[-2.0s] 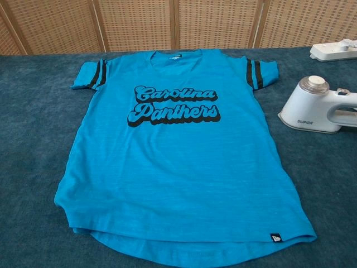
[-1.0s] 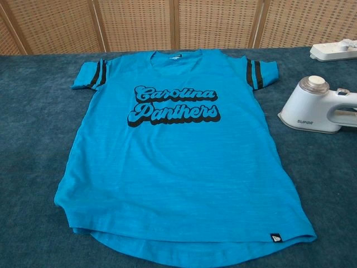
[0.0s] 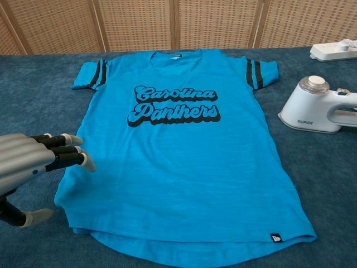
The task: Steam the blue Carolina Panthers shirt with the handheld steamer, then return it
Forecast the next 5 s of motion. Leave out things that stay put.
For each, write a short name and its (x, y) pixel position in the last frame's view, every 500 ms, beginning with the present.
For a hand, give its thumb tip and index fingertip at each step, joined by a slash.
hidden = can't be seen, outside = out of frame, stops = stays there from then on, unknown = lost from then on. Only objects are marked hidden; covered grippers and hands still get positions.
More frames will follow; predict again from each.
left robot hand: (51, 213)/(93, 169) (77, 212)/(108, 184) (81, 205)/(93, 196) (81, 202)/(94, 192) (82, 202)/(95, 193) (86, 202)/(99, 192) (86, 202)/(99, 192) (86, 202)/(99, 193) (86, 201)/(99, 192) (86, 204)/(98, 194) (83, 204)/(96, 194)
right robot hand: outside outside outside outside outside outside (352, 109)/(350, 50) (353, 112)/(351, 55) (351, 113)/(353, 63) (343, 109)/(355, 91) (350, 111)/(353, 89)

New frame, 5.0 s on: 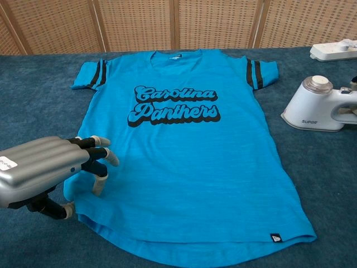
white handheld steamer: (324, 106) (320, 104) (318, 95) (287, 98) (252, 123) (226, 134) (218, 135) (243, 130) (211, 136) (202, 135) (222, 117)
left robot hand: (83, 204)/(96, 194) (83, 202)/(96, 192) (83, 199)/(96, 189) (81, 196)/(95, 185) (81, 196)/(95, 185) (81, 196)/(94, 185) (81, 196)/(94, 185) (84, 199)/(97, 189) (81, 197)/(94, 186) (82, 198)/(95, 187) (84, 199)/(97, 189)
right robot hand: (350, 111)/(353, 89) (341, 108)/(348, 88) (336, 102)/(343, 82) (301, 103)/(310, 80) (264, 126)/(268, 102) (240, 135)/(241, 113) (231, 140)/(233, 116) (254, 132)/(257, 110) (224, 140)/(225, 118) (215, 138)/(216, 117) (233, 119)/(236, 98)

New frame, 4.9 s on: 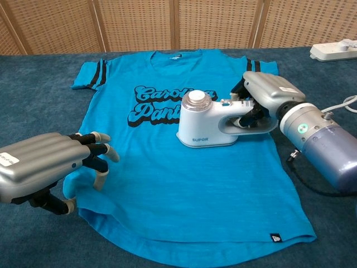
white handheld steamer: (220, 120) (230, 103) (219, 111) (214, 132) (217, 144) (215, 135) (219, 124) (225, 113) (225, 108) (223, 114) (217, 130)
left robot hand: (84, 199)/(97, 189) (83, 198)/(96, 188) (81, 197)/(94, 186) (81, 197)/(93, 186) (80, 196)/(92, 186) (78, 196)/(91, 185) (80, 196)/(93, 185) (79, 197)/(92, 186) (78, 197)/(90, 186) stops
right robot hand: (232, 122)/(234, 101) (239, 105)/(244, 85) (230, 115)/(233, 95) (224, 136)/(227, 115) (229, 144)/(232, 121) (228, 130)/(230, 108) (230, 116)/(233, 95) (236, 106)/(240, 86) (235, 103)/(242, 83) (233, 118)/(235, 99) (228, 134)/(226, 114)

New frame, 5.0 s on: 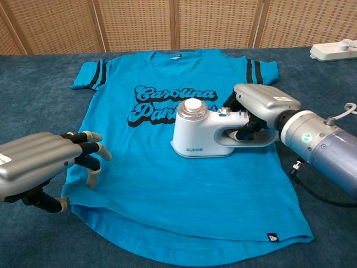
white handheld steamer: (217, 130) (214, 127) (218, 106) (223, 100) (223, 104) (224, 118) (222, 134) (202, 141) (215, 139) (224, 138) (208, 142)
right robot hand: (228, 134)/(226, 114) (225, 128)/(226, 108) (228, 106)/(233, 84) (233, 99)/(239, 78) (232, 109)/(237, 90) (234, 125)/(236, 104) (232, 141)/(232, 119) (213, 148)/(212, 126) (228, 143)/(225, 120) (237, 139)/(235, 117) (220, 144)/(217, 122)

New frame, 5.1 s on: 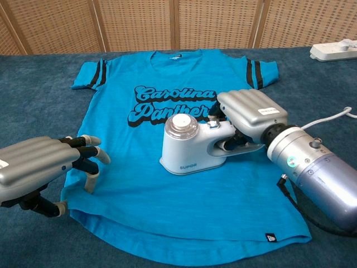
white handheld steamer: (204, 143) (242, 133) (279, 117) (313, 104) (324, 104) (322, 111) stops
left robot hand: (75, 202)/(88, 191) (77, 202)/(90, 191) (78, 202)/(91, 191) (76, 202)/(89, 190) (77, 202)/(90, 190) (76, 202)/(90, 190) (77, 202)/(91, 190) (70, 207)/(88, 190) (42, 231)/(78, 189) (21, 223)/(70, 164) outside
right robot hand: (216, 145)/(213, 123) (256, 132)/(254, 112) (292, 114)/(292, 92) (329, 100)/(332, 78) (344, 102)/(349, 80) (342, 114)/(333, 89) (338, 118)/(333, 79) (337, 118)/(340, 76) outside outside outside

